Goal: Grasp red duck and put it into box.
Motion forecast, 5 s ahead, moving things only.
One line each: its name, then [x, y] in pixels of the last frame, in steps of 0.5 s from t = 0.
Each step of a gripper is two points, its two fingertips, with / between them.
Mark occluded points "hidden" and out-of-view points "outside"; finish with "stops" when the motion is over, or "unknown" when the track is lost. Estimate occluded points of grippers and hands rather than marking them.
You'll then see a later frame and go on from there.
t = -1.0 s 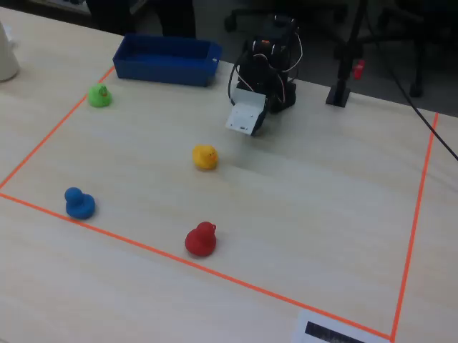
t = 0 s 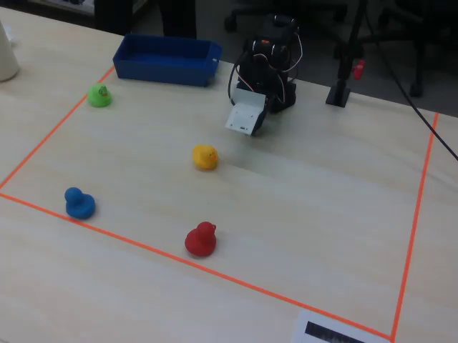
gripper: [248, 136]/[248, 136] [248, 136]/[248, 136] [248, 136]/[248, 136] [248, 136]/[248, 136] [248, 136]/[248, 136] [249, 137]/[258, 139] [240, 148]/[245, 149] [225, 185]/[241, 189] [196, 218]/[220, 225] [195, 232]/[224, 241] [192, 239]/[202, 242]

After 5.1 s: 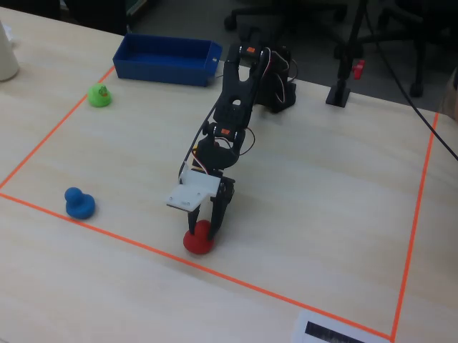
red rubber duck: [199, 238] [198, 234] [162, 167] [131, 75] [145, 37] [165, 43] [172, 64] [193, 62] [184, 64] stops
gripper: [192, 239]/[202, 242] [194, 235]/[199, 237] [161, 176]/[165, 178] [108, 64]/[108, 67] [147, 20]/[144, 22] [159, 38]/[157, 40] [157, 37]/[146, 45] [128, 48]/[128, 48] [235, 121]/[235, 121] [250, 138]/[250, 138] [250, 137]/[250, 137]

